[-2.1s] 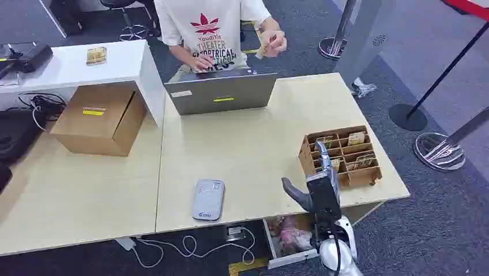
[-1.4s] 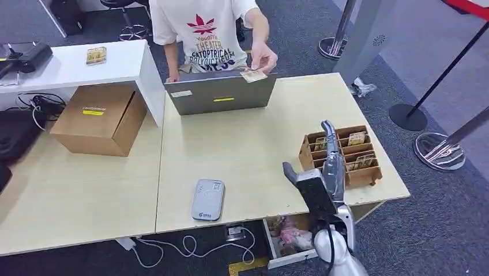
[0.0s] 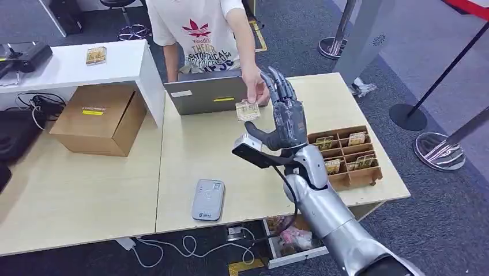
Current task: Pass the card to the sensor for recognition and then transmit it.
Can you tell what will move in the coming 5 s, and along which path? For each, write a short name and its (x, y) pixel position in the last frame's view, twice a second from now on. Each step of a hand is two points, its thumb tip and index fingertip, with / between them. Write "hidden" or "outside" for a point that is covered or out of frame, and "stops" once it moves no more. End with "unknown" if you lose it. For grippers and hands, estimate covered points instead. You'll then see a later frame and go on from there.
yellow printed card: (248, 111) (250, 111) (252, 108) (254, 107) (253, 111) (244, 131) (232, 159) (218, 186) (210, 202) (205, 214) (198, 219)
robot hand: (248, 124)/(264, 74) (253, 124)/(265, 76) (259, 116)/(262, 99) (260, 112)/(261, 106) (257, 114)/(257, 107) (251, 134)/(251, 126) (241, 161)/(240, 151) (226, 186)/(227, 176) (214, 199)/(217, 190) (208, 209)/(210, 198) (201, 213)/(204, 201)
human hand on the right: (251, 101)/(258, 104) (254, 102)/(259, 104) (254, 103)/(260, 104) (256, 104)/(262, 105) (273, 65)/(278, 70) (288, 72)/(292, 77) (295, 85)/(300, 89) stops

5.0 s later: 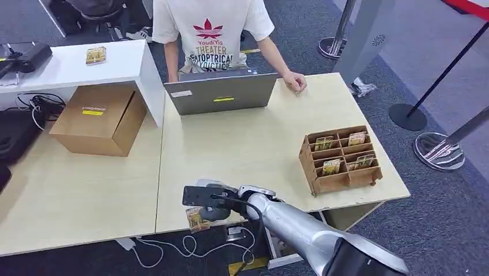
yellow printed card: (198, 219) (199, 207) (215, 202) (222, 207) (222, 207) (211, 190) (208, 156) (218, 126) (232, 103) (243, 84) (245, 81)
grey card reader: (208, 200) (208, 200) (206, 200) (198, 191) stops
robot hand: (201, 213)/(204, 201) (202, 201)/(206, 191) (218, 196)/(220, 186) (225, 201)/(227, 191) (225, 202)/(226, 191) (216, 185)/(218, 175) (214, 152)/(216, 143) (225, 123)/(227, 114) (239, 101)/(241, 91) (251, 83)/(253, 73) (252, 81)/(254, 71)
human hand on the right: (294, 85)/(299, 90) (294, 85)/(299, 90) (294, 85)/(299, 90) (294, 85)/(299, 90) (294, 85)/(299, 90) (294, 85)/(299, 90) (294, 85)/(299, 90) (279, 78)/(286, 83) (253, 65)/(264, 72) (231, 59)/(246, 68) (228, 79)/(244, 92)

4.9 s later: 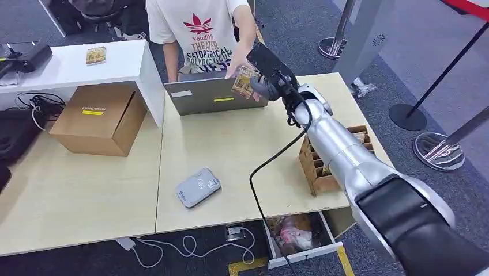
yellow printed card: (245, 82) (245, 81) (240, 81) (224, 67) (232, 63) (261, 72) (284, 79) (287, 78) (290, 76) (289, 78) (288, 80)
robot hand: (252, 81)/(254, 72) (252, 80)/(254, 70) (242, 88)/(252, 64) (240, 91)/(252, 58) (255, 97)/(264, 58) (277, 108)/(283, 63) (297, 115)/(300, 66) (307, 124)/(304, 79) (322, 134)/(322, 93) (325, 145)/(325, 105) (328, 155)/(328, 117)
human hand on the right: (227, 77)/(245, 91) (230, 85)/(243, 98) (225, 85)/(236, 96) (221, 67)/(228, 79) (235, 63)/(240, 73) (261, 75)/(266, 81) (280, 85)/(285, 88) (281, 81)/(287, 84) (284, 79)/(289, 82) stops

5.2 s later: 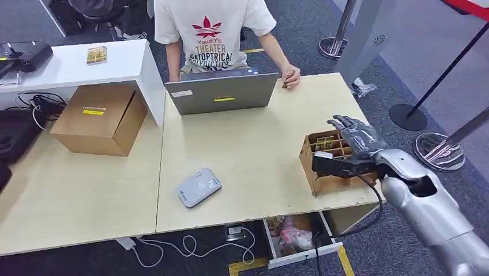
yellow printed card: (287, 81) (288, 82) (287, 82) (290, 81) (291, 80) (290, 81) (288, 82) (287, 82) (287, 81) (285, 69) (272, 41)
yellow printed card: hidden hidden hidden (331, 167) (331, 167) (331, 167) (332, 167) (332, 164) (332, 151) hidden hidden
robot hand: (329, 159)/(329, 122) (327, 162)/(322, 127) (328, 162)/(323, 134) (329, 165)/(325, 145) (330, 170)/(328, 155) (331, 171)/(329, 161) (331, 170)/(330, 162) (331, 165)/(331, 159) (330, 144)/(328, 136) (320, 106)/(317, 97) (299, 82)/(296, 73)
human hand on the right: (285, 79)/(288, 84) (286, 80)/(289, 85) (286, 79)/(289, 82) (286, 80)/(291, 84) (286, 81)/(291, 85) (285, 81)/(290, 85) (284, 81)/(289, 85) (283, 81)/(289, 85) (283, 79)/(289, 83) (283, 67)/(287, 71) (267, 43)/(273, 52)

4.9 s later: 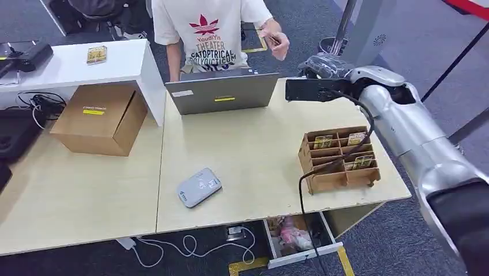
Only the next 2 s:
yellow printed card: (272, 41) hidden hidden hidden (293, 85)
robot hand: (303, 82)/(300, 74) (281, 80)/(278, 71) (258, 78)/(255, 68) (253, 83)/(247, 60) (257, 92)/(243, 48)
human hand on the right: (268, 40)/(275, 48) (263, 57)/(266, 66) (257, 75)/(257, 84) (262, 79)/(263, 87) (283, 80)/(287, 86)

